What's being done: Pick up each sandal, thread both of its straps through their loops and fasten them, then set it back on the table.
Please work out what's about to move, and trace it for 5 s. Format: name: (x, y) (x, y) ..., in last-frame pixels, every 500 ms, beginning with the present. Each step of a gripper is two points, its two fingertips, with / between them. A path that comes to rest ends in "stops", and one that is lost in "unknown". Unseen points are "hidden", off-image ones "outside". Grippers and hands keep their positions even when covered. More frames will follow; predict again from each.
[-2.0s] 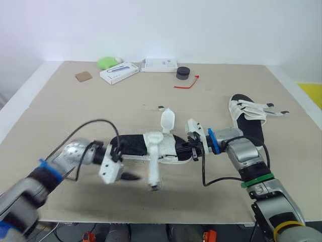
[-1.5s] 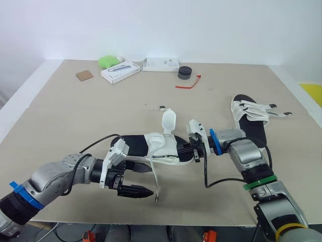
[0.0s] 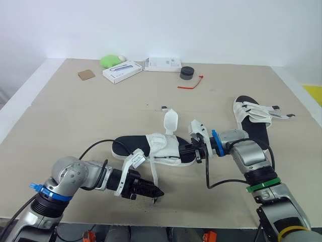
left gripper: (165, 194)/(159, 189) (159, 183)/(157, 183) (156, 160)/(154, 160) (158, 143)/(156, 143) (161, 145)/(159, 146) (164, 148)/(162, 148) (167, 149)/(165, 149) (169, 148)/(167, 148) (170, 144)/(168, 144) (169, 143)/(167, 143) (167, 146)/(165, 146)

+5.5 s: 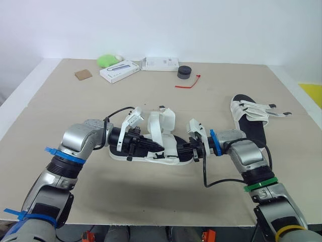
left gripper: (165, 149)/(163, 149) (165, 162)/(163, 161) (164, 154)/(163, 153) (164, 160)/(162, 154) (164, 166)/(162, 155) (164, 164)/(162, 153) (165, 155)/(163, 149) (166, 146)/(164, 145) (157, 152)/(155, 151) (157, 160)/(155, 156) (157, 168)/(153, 153)

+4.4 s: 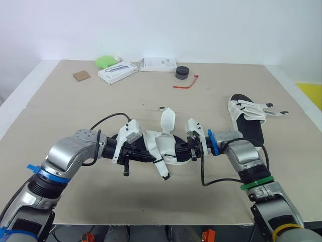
left gripper: (156, 160)/(155, 158) (160, 162)/(155, 148) (147, 191)/(145, 170) (154, 192)/(150, 172) (162, 186)/(159, 178) (161, 183)/(159, 181) (164, 154)/(161, 155) (165, 158)/(162, 158) (166, 171)/(162, 168) (166, 184)/(162, 179) (163, 185)/(159, 183)

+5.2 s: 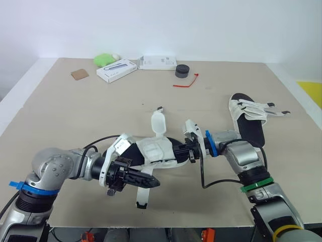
left gripper: (160, 184)/(158, 184) (166, 146)/(164, 147) (167, 132)/(165, 135) (168, 124)/(165, 129) (169, 115)/(165, 124) (169, 106)/(164, 119) (174, 102)/(171, 106) (176, 98)/(174, 100) (174, 144)/(173, 142) (167, 164)/(170, 149) (156, 185)/(159, 159)

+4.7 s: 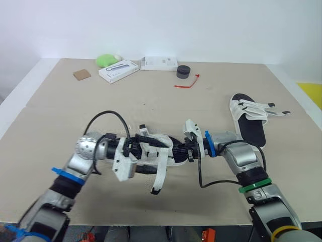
left gripper: (164, 171)/(169, 147) (150, 195)/(153, 168) (164, 191)/(164, 180) (172, 181)/(170, 181) (172, 167)/(169, 167) (172, 159)/(170, 159) (173, 151)/(171, 151) (171, 151)/(169, 150) (168, 154)/(166, 153) (166, 160)/(165, 159) (167, 170)/(166, 160)

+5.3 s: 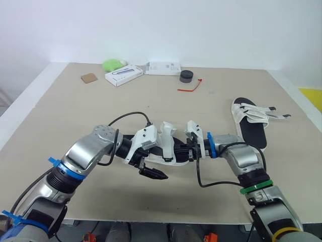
left gripper: (169, 177)/(168, 155) (172, 148)/(170, 148) (170, 141)/(168, 142) (172, 147)/(170, 147) (173, 153)/(171, 152) (169, 156)/(167, 154) (171, 149)/(169, 148) (176, 138)/(174, 138) (169, 147)/(167, 146) (176, 156)/(170, 148) (174, 152)/(168, 143)

